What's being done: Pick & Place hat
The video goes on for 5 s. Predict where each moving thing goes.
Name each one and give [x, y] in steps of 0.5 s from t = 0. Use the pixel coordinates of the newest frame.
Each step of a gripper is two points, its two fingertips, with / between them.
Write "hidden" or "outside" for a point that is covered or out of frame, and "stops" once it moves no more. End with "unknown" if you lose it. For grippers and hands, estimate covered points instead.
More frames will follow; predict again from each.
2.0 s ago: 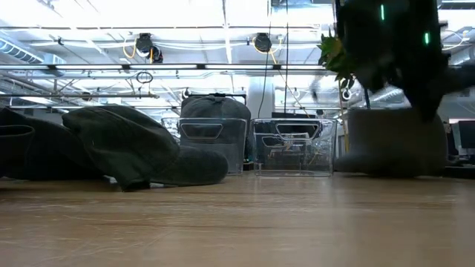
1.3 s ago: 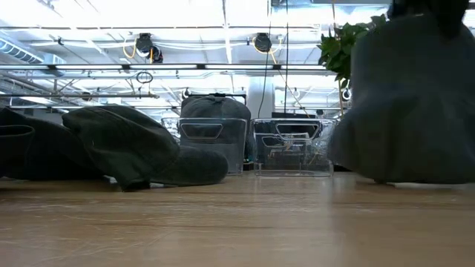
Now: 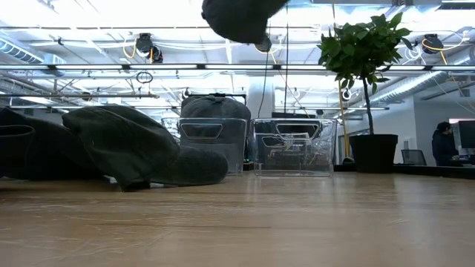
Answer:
gray baseball cap: [242, 13] [217, 7] hidden hidden hidden hidden hidden hidden hidden hidden hidden

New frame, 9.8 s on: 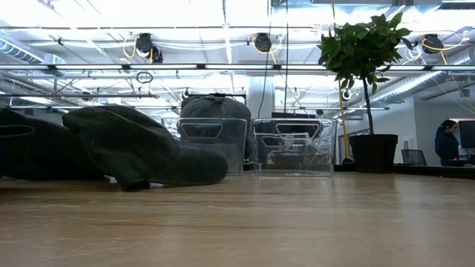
gray baseball cap: hidden hidden [205, 16] [203, 34] [204, 62] [209, 90] [210, 109] [209, 121] stops
left gripper: outside outside outside [209, 4]/[212, 2] [214, 22]/[217, 19] [221, 51]/[224, 48] [225, 73]/[228, 70] [227, 84]/[228, 81] [224, 73]/[221, 67] [219, 52]/[220, 45] outside

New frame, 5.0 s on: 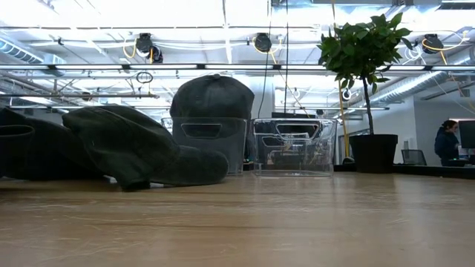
dark green baseball cap: [141, 149] [141, 149] [141, 149] [141, 149] [141, 149] [141, 149] [141, 149] [142, 150] [158, 151] [167, 150] [157, 97]
dark cap with curved brim: [58, 148] [58, 148] [58, 148] [58, 148] [58, 148] [58, 148] [58, 148] [58, 148] [70, 150] stops
left gripper: outside outside outside outside [63, 11]/[95, 0] [62, 54]/[102, 37] [45, 79]/[94, 65] [52, 119]/[102, 101] [81, 131]/[125, 112] [102, 117]/[120, 105] outside

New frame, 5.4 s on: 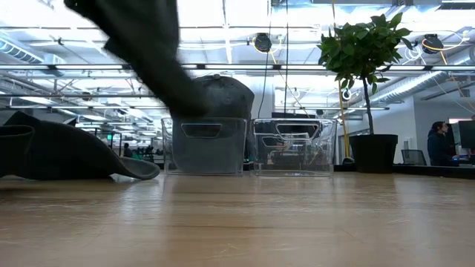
dark green baseball cap: [145, 45] [167, 30] [189, 16] [186, 19] [209, 12] [237, 4] hidden hidden hidden hidden hidden

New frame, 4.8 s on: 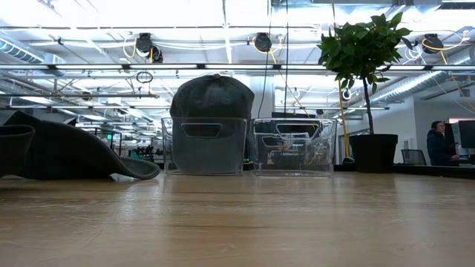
dark green baseball cap: hidden hidden hidden hidden hidden hidden hidden [270, 34] [275, 68] [276, 101] [276, 126]
right gripper: outside outside outside outside outside outside outside [272, 5]/[269, 3] [274, 38]/[271, 35] [272, 69]/[269, 66] [276, 100]/[273, 96]

